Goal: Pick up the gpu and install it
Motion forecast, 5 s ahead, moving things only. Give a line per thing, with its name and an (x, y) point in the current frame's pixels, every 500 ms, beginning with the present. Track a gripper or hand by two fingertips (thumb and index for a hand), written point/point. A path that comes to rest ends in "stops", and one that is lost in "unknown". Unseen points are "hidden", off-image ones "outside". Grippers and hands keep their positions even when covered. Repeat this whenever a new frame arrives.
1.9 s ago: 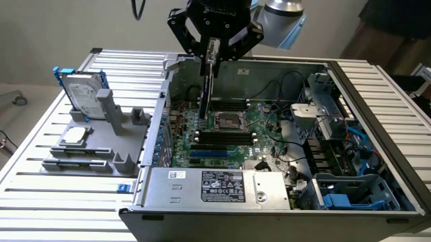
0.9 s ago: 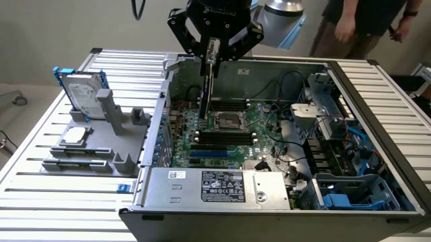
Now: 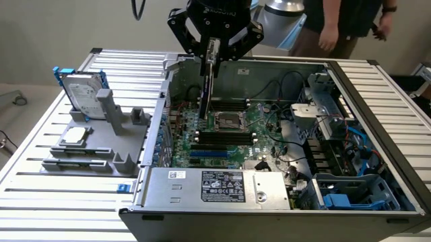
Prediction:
graphics card with black cooler: (207, 86) (207, 86) (207, 86) (207, 86) (209, 86) (214, 87) (218, 87) (219, 87) (220, 88) stops
hand on the left: (335, 45)/(329, 51) (334, 46)/(328, 52) (323, 42)/(317, 48) (320, 37)/(314, 43) (325, 36)/(319, 42) (314, 38)/(308, 44) outside outside outside outside outside
hand on the right: (375, 34)/(380, 40) (366, 30)/(370, 36) (361, 29)/(363, 35) (364, 32)/(367, 39) (370, 31)/(372, 39) (360, 29)/(362, 35) (353, 25)/(354, 32) (348, 22)/(348, 30) (342, 18)/(341, 28) (337, 14)/(335, 26) (329, 13)/(325, 25)
gripper: (213, 73)/(203, 72) (213, 73)/(203, 72) (213, 73)/(203, 72) (213, 73)/(203, 72) (213, 73)/(203, 72) (219, 74)/(210, 72) (224, 75)/(215, 74) (228, 76)/(218, 75) stops

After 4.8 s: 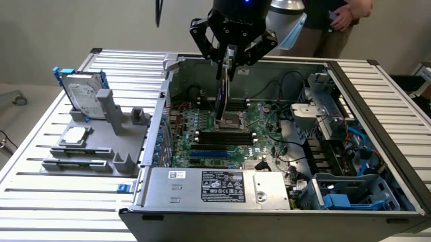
graphics card with black cooler: (222, 89) (223, 89) (223, 89) (224, 90) (224, 91) (224, 93) (224, 94) (224, 95) stops
hand on the right: (334, 12)/(331, 25) (320, 13)/(317, 26) (306, 15)/(304, 27) stops
gripper: (228, 77)/(219, 76) (228, 77)/(219, 76) (228, 78)/(219, 77) (229, 80)/(220, 79) (228, 81)/(219, 81) (227, 83)/(218, 84) (226, 85)/(218, 86) (226, 87)/(218, 88) (227, 88)/(219, 90) (228, 89)/(221, 92) (229, 91)/(222, 94)

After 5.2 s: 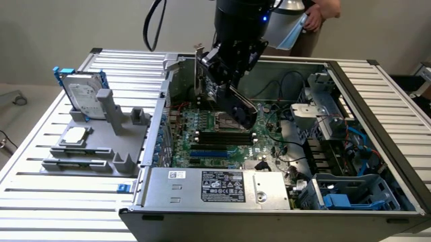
graphics card with black cooler: (224, 98) (224, 100) (224, 101) (224, 103) (224, 104) (223, 105) (223, 106) (223, 108) (222, 109) (221, 111) (220, 115)
gripper: (230, 91)/(223, 94) (230, 92)/(224, 96) (229, 94)/(224, 98) (228, 96)/(223, 101) (227, 98)/(223, 103) (227, 99)/(224, 104) (227, 100)/(224, 106) (227, 102)/(225, 108) (226, 104)/(225, 110) (225, 107)/(225, 113) (224, 110)/(224, 116)

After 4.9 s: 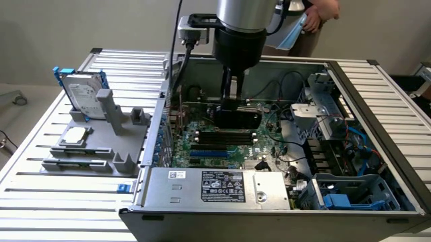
graphics card with black cooler: (221, 114) (219, 118) (217, 122) (215, 126) (213, 129) (212, 132) (211, 134) (210, 136) (209, 137) stops
gripper: (225, 109)/(225, 115) (222, 113)/(222, 119) (220, 117)/(220, 123) (218, 121)/(219, 127) (217, 124)/(217, 131) (215, 127)/(215, 134) (214, 130)/(214, 136) (213, 131)/(214, 137) stops

